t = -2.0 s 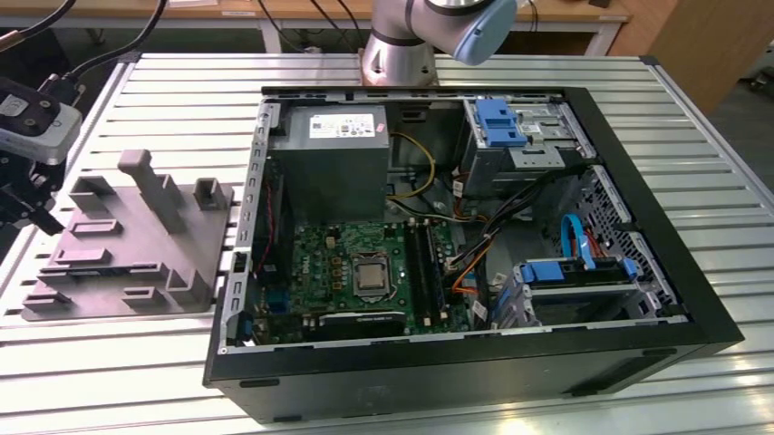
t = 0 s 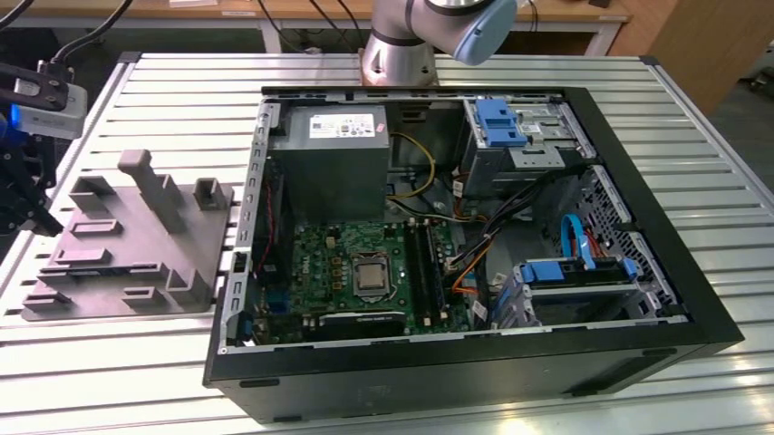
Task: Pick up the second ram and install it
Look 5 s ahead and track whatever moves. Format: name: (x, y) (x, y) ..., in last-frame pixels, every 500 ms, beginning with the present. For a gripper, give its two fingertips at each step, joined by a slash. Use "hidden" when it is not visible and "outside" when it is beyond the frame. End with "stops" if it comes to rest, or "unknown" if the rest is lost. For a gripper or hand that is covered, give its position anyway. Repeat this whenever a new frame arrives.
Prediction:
gripper: (66, 242)/(66, 242) (65, 243)/(65, 243) (70, 241)/(70, 242) (76, 245)/(76, 245) (81, 249)/(80, 250) (85, 253)/(85, 253) (87, 255)/(87, 256) (92, 259)/(92, 259) (97, 262)/(97, 263) (102, 265)/(101, 265) (103, 265)/(103, 265)

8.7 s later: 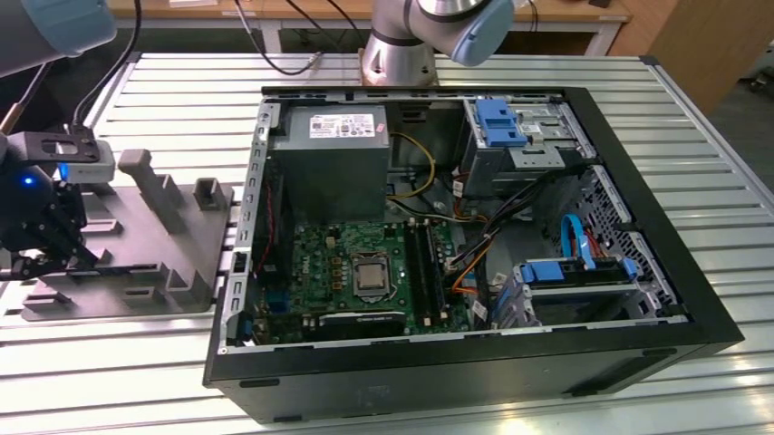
gripper: (101, 272)/(101, 272) (101, 272)/(101, 273) (104, 265)/(98, 280) (106, 264)/(98, 283) stops

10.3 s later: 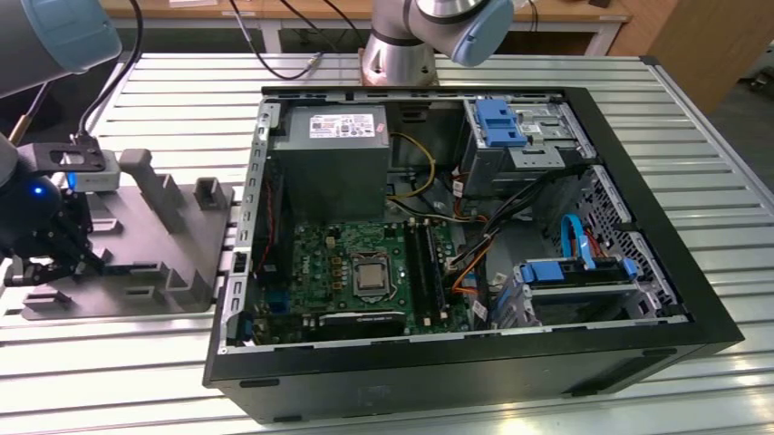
dark RAM stick: (103, 272) (102, 271) (102, 271) (102, 271) (102, 270) (102, 269) (102, 269) (99, 268) (96, 265) (91, 260) (86, 255)
gripper: (108, 276)/(108, 277) (108, 276)/(107, 277) (108, 276)/(107, 277) (108, 276)/(107, 277) (107, 276)/(107, 277) (107, 275)/(107, 277) (107, 275)/(107, 276) (106, 275)/(106, 276) (101, 270)/(101, 271) (96, 265)/(95, 266) (91, 261)/(90, 262)

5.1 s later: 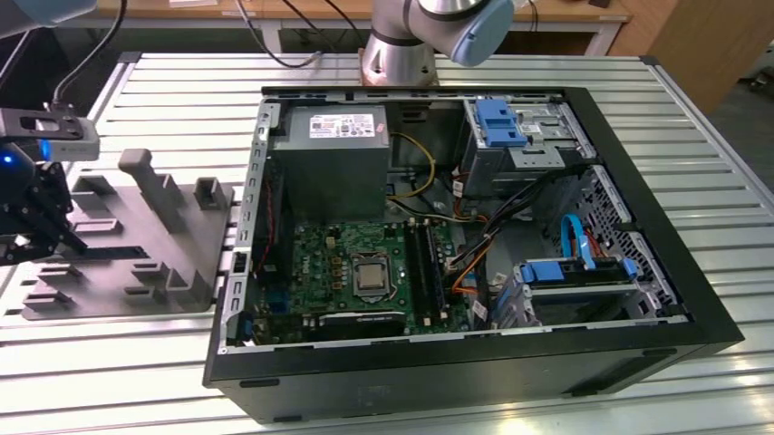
dark RAM stick: (85, 254) (80, 248) (75, 243) (69, 237) (63, 231) (56, 224) (48, 217) (39, 209) (30, 201) (21, 192) (18, 187)
gripper: (90, 260)/(89, 261) (84, 255)/(83, 256) (77, 249)/(77, 250) (70, 243)/(70, 244) (64, 237)/(63, 238) (57, 231)/(57, 233) (49, 225)/(49, 226) (41, 217)/(40, 218) (31, 209)/(31, 210) (22, 200)/(21, 201) (16, 195)/(15, 197)

